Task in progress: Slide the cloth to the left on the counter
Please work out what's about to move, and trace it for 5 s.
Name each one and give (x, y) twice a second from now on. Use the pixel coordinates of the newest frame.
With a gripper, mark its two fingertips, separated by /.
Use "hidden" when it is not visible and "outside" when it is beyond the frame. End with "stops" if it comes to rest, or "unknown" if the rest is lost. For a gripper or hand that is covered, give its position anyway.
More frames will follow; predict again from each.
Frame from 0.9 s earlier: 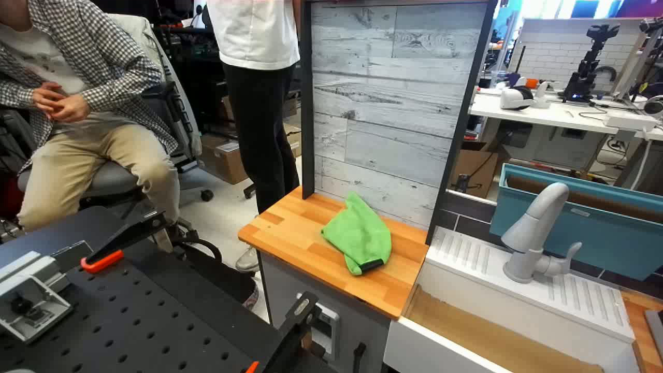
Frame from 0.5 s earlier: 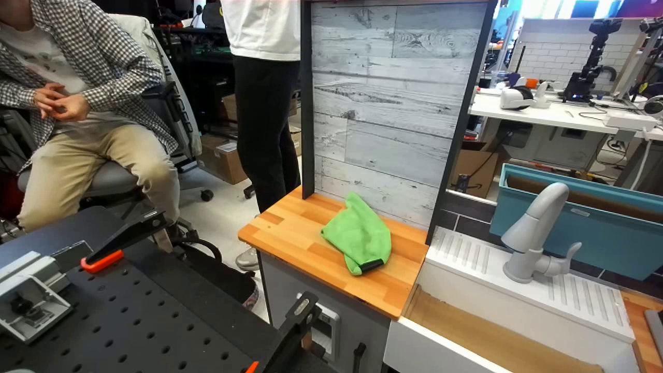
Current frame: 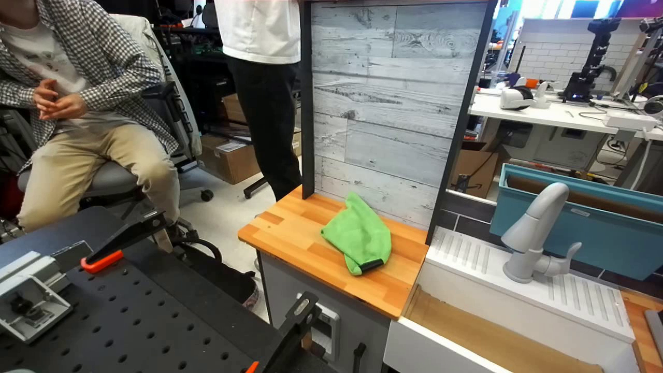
gripper: outside outside outside outside (294, 18)/(258, 14) (343, 119)/(310, 101) (354, 178)/(327, 155) (357, 184)/(330, 161) (361, 196)/(335, 172) (368, 222)/(345, 198) (372, 240)/(350, 216)

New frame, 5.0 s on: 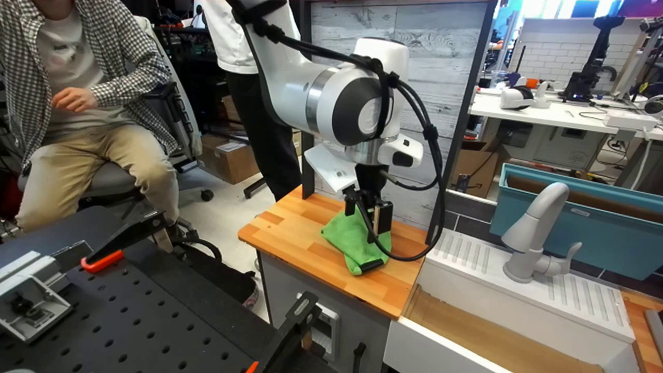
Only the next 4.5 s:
green cloth: (358, 234) (358, 236) (353, 234) (335, 228) (314, 221) (300, 217) stops
gripper: (372, 240)/(350, 216) (375, 248)/(354, 224) (368, 248)/(347, 227) (351, 244)/(330, 225) (330, 239)/(309, 223) (316, 231)/(293, 219) (313, 229)/(290, 218) (314, 224)/(292, 212) (321, 201)/(300, 188) (321, 187)/(300, 172)

